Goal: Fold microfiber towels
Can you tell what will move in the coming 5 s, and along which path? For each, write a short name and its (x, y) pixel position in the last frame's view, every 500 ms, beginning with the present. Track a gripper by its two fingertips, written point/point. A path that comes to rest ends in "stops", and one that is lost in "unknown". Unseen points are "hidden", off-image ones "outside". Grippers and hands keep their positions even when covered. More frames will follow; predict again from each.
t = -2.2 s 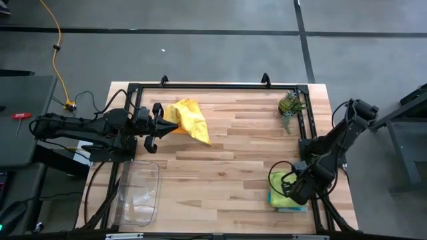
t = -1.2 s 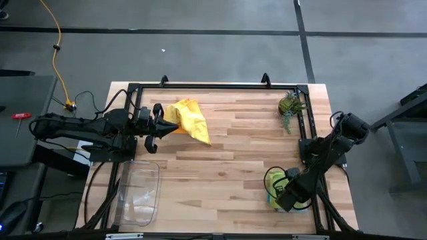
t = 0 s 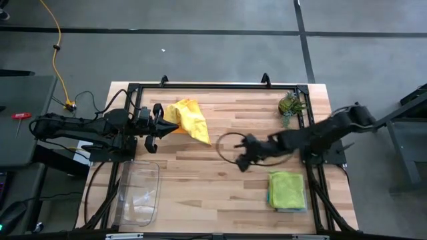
yellow microfiber towel: (189, 120) (189, 120) (189, 120) (189, 120) (194, 121) (206, 129) (212, 141) stops
robot's left gripper: (179, 127)/(179, 127) (179, 122)/(179, 122) (180, 123)/(180, 123) (180, 123)/(180, 123) (180, 122)/(180, 122) (188, 122)/(188, 122) (200, 137)/(200, 138) (208, 127)/(210, 132) (216, 115)/(219, 121) (220, 117)/(221, 124) (219, 118)/(219, 123)
robot's right gripper: (236, 162)/(242, 157) (212, 154)/(214, 148) (209, 144)/(211, 138) (209, 142)/(210, 140) (220, 132)/(220, 132) (227, 146)/(227, 146) (247, 163)/(247, 163) (250, 163)/(250, 159) (248, 156)/(249, 147) (243, 149)/(246, 140) (242, 147)/(246, 139)

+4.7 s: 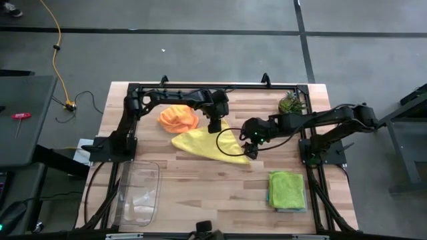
yellow microfiber towel: (213, 142) (213, 142) (213, 142) (213, 142) (213, 142) (213, 142) (213, 142) (214, 141) (233, 107) (227, 119) (228, 127)
robot's left gripper: (219, 118)/(220, 124) (215, 121)/(215, 121) (210, 121)/(210, 121) (202, 136)/(202, 136) (200, 158)/(200, 158) (200, 167)/(200, 167) (201, 168)/(201, 168) (202, 167)/(202, 167) (202, 135)/(202, 135) (199, 133)/(199, 133) (199, 134)/(199, 134)
robot's right gripper: (243, 147)/(246, 139) (242, 146)/(246, 137) (240, 143)/(244, 134) (238, 135)/(244, 127) (235, 126)/(242, 123) (222, 121)/(229, 118) (219, 123)/(225, 119) (222, 119)/(222, 119) (235, 92)/(235, 92) (224, 136)/(224, 136) (221, 155)/(221, 155)

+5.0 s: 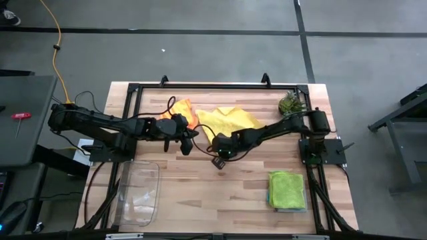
yellow microfiber towel: (228, 127) (226, 131) (228, 132) (229, 133) (231, 130) (234, 124) (237, 121) (241, 124) stops
robot's right gripper: (221, 155)/(221, 155) (220, 160)/(223, 155) (236, 129)/(239, 122) (234, 117)/(235, 112) (236, 118)/(236, 117) (244, 110)/(244, 110) (246, 106)/(246, 106) (254, 108)/(254, 108) (256, 108)/(257, 107) (247, 109)/(253, 106) (250, 130)/(250, 130)

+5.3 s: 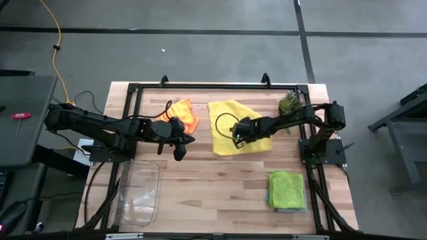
yellow microfiber towel: (238, 129) (230, 143) (230, 143) (228, 142) (227, 142) (226, 142) (226, 144) stops
robot's left gripper: (195, 140)/(195, 140) (195, 140)/(195, 140) (206, 144)/(206, 144) (214, 151)/(214, 151) (211, 157)/(211, 157) stops
robot's right gripper: (247, 138)/(247, 138) (240, 146)/(240, 146) (262, 137)/(262, 137) (258, 151)/(258, 151) (245, 141)/(245, 141) (234, 148)/(234, 148) (241, 161)/(241, 161) (241, 141)/(241, 141) (227, 144)/(228, 141) (221, 145)/(223, 138) (224, 142)/(225, 139)

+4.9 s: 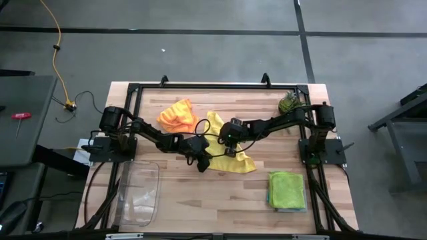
yellow microfiber towel: (225, 145) (225, 145) (227, 144) (230, 143) (231, 141) stops
robot's right gripper: (224, 142)/(225, 138) (225, 140)/(225, 137) (229, 135)/(230, 132) (240, 125)/(241, 123) (252, 117)/(253, 115) (245, 125)/(245, 124) (244, 123)/(245, 121) (243, 125)/(244, 123) (244, 124)/(244, 124) (248, 121)/(248, 121) (260, 109)/(260, 109)

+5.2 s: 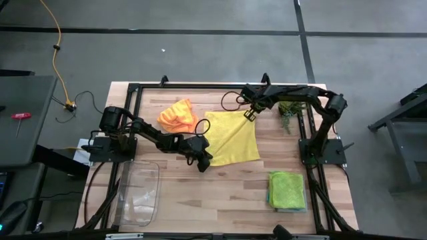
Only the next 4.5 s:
robot's left gripper: (212, 158)/(212, 158) (212, 158)/(212, 158) (212, 158)/(212, 158) (213, 154)/(213, 154) (217, 147)/(217, 147) (214, 131)/(214, 131) (212, 134)/(212, 134) (210, 130)/(210, 130) (207, 152)/(207, 152) (207, 169)/(206, 173)
robot's right gripper: (257, 108)/(257, 108) (254, 105)/(254, 105) (252, 113)/(256, 109) (248, 136)/(251, 132) (247, 147)/(249, 145) (250, 151)/(250, 151) (257, 159)/(257, 159) (257, 158)/(257, 158) (259, 158)/(260, 156) (267, 162)/(269, 155)

